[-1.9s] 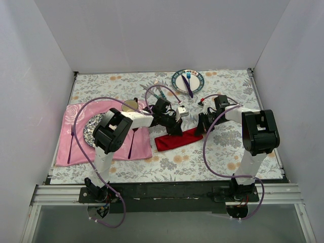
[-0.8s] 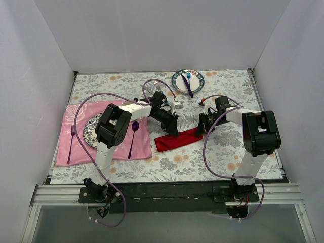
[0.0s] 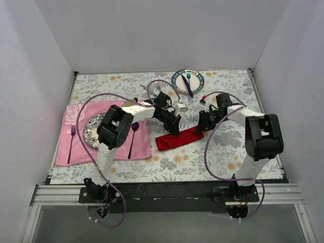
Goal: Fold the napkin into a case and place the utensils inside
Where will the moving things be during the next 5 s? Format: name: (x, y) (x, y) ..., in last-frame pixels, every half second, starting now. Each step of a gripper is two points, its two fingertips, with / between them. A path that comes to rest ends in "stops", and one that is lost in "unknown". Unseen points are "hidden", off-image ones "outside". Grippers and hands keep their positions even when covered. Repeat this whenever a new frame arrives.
red folded napkin: (179, 138) (177, 124) (179, 126) (182, 133) (183, 136) (182, 137) (183, 138) (185, 135) (187, 133) (190, 135) (193, 137)
robot's left gripper: (179, 135)/(179, 135) (176, 121)/(176, 122) (181, 122)/(182, 123) (183, 136)/(184, 137) (184, 133)/(187, 143) (168, 124)/(170, 126) (163, 141)/(165, 142) (167, 134)/(171, 136) (162, 124)/(167, 129) (164, 135)/(168, 139) (184, 129)/(188, 134)
robot's right gripper: (196, 132)/(198, 132) (210, 108)/(217, 107) (211, 109)/(218, 108) (208, 110)/(215, 109) (197, 125)/(201, 123) (194, 135)/(196, 135) (195, 143)/(197, 143) (196, 131)/(200, 130) (199, 125)/(207, 122) (201, 146)/(208, 145) (196, 148)/(202, 147)

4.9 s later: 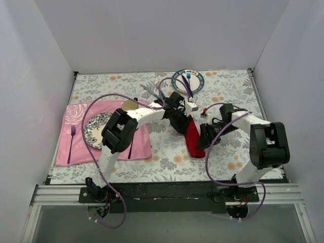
silver fork with teal handle: (161, 92) (161, 92) (161, 92) (161, 92) (161, 92) (160, 92) (159, 91) (175, 75) (181, 75) (184, 78) (187, 80)
robot's left gripper: (182, 130)/(186, 134) (171, 119)/(178, 123) (161, 88)/(175, 89) (153, 94)/(164, 94) (155, 89)/(165, 89) (158, 92)/(163, 92) (159, 88)/(161, 88) (172, 68)/(174, 69) (177, 78)/(179, 79) (180, 82)/(183, 83) (173, 81)/(191, 90)
robot's right gripper: (197, 148)/(203, 147) (199, 136)/(201, 135) (199, 128)/(205, 124) (201, 119)/(208, 116) (202, 119)/(209, 115) (201, 118)/(209, 114) (200, 108)/(208, 105) (196, 60)/(207, 56) (191, 64)/(199, 58) (191, 63)/(196, 60) (193, 63)/(193, 63)

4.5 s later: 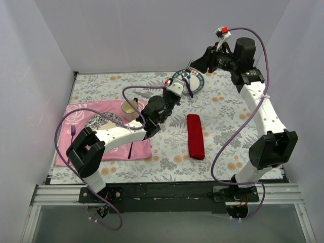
red folded napkin: (195, 137) (195, 137) (195, 137) (195, 137) (195, 137) (194, 137) (192, 137) (191, 139) (190, 141) (191, 143) (192, 144)
silver fork with teal handle: (184, 78) (187, 80) (197, 96) (205, 108) (205, 113) (204, 118) (202, 120) (200, 118) (200, 119) (201, 123) (201, 127)
robot's left gripper: (180, 82)/(183, 83) (173, 81)/(192, 91) (166, 98)/(178, 112) (188, 142)/(188, 149) (195, 149)/(195, 152) (194, 153)/(194, 155) (187, 153)/(187, 154) (183, 154)/(183, 156) (182, 155)/(181, 156) stops
robot's right gripper: (191, 63)/(196, 61) (194, 63)/(194, 63) (215, 76)/(215, 76) (212, 89)/(212, 89) (211, 100)/(211, 100) (210, 99)/(210, 99) (209, 108)/(209, 108) (209, 95)/(209, 95) (206, 103)/(206, 103) (205, 109)/(205, 109) (207, 113)/(207, 113)

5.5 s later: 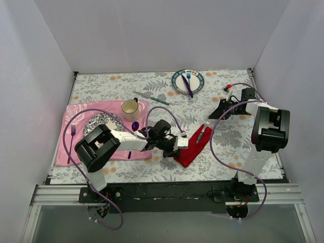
silver fork with teal handle: (203, 131) (204, 135) (204, 136) (203, 136) (202, 137) (202, 139) (200, 140) (198, 141) stops
robot's left gripper: (180, 156)/(180, 157) (180, 155)/(180, 156) (180, 155)/(180, 156) (181, 154)/(181, 155) (181, 154)/(181, 155) (181, 154)/(181, 155) (181, 154)/(181, 155) (181, 153)/(181, 154) (181, 153)/(181, 154) (181, 147)/(181, 154) (168, 88)/(173, 99)
robot's right gripper: (209, 117)/(209, 117) (212, 122)/(214, 121) (216, 115)/(218, 113) (214, 120)/(217, 118) (216, 120)/(216, 120) (215, 122)/(215, 122) (214, 124)/(214, 124) (210, 128)/(210, 128) (209, 129)/(209, 129) (209, 124)/(210, 122) (211, 108)/(216, 102)

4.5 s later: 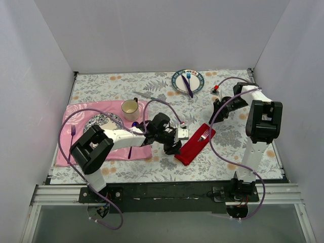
silver knife with teal handle: (151, 98) (151, 98) (151, 98) (152, 99) (162, 112) (170, 121) (171, 121) (171, 121) (169, 122) (179, 63) (174, 62)
robot's left gripper: (181, 146)/(181, 154) (166, 84)/(170, 95) (152, 94)/(154, 103) (156, 99)/(156, 104) (165, 113)/(165, 114) (174, 112)/(172, 119) (134, 61)/(145, 72) (126, 70)/(139, 74) (122, 73)/(135, 74) (129, 59)/(139, 59) (155, 62)/(158, 64)
robot's right gripper: (209, 123)/(210, 121) (211, 107)/(217, 101) (211, 103)/(218, 98) (212, 103)/(218, 98) (213, 101)/(219, 96) (201, 108)/(208, 102) (176, 122)/(181, 113) (174, 128)/(178, 122) (175, 124)/(175, 124) (181, 75)/(181, 75) (178, 69)/(178, 69)

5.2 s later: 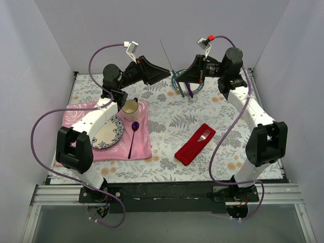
red folded napkin: (195, 144) (195, 144) (195, 144) (195, 144) (195, 144) (195, 144) (195, 144) (193, 146) (187, 152) stops
silver fork with teal handle: (197, 142) (197, 142) (197, 142) (197, 142) (197, 142) (197, 142) (197, 142) (195, 144) (191, 150) stops
silver knife with teal handle: (172, 68) (173, 68) (174, 70) (175, 72) (198, 92) (198, 115) (200, 114) (190, 116) (191, 117) (194, 124) (196, 129)
robot's left gripper: (169, 71)/(170, 72) (176, 75)/(177, 77) (177, 75)/(177, 76) (178, 77)/(178, 78) (198, 96)/(200, 96) (196, 120)/(199, 121) (199, 118)/(201, 119) (188, 121)/(190, 122) (189, 121)/(191, 122) (194, 130)/(196, 131) (194, 131)/(197, 132)
robot's right gripper: (176, 78)/(176, 78) (177, 79)/(177, 79) (177, 81)/(177, 81) (187, 83)/(187, 79) (207, 109)/(213, 107) (214, 121)/(218, 121) (212, 125)/(215, 125) (207, 128)/(207, 128) (201, 134)/(203, 134) (203, 133)/(206, 134) (204, 136)/(207, 137)

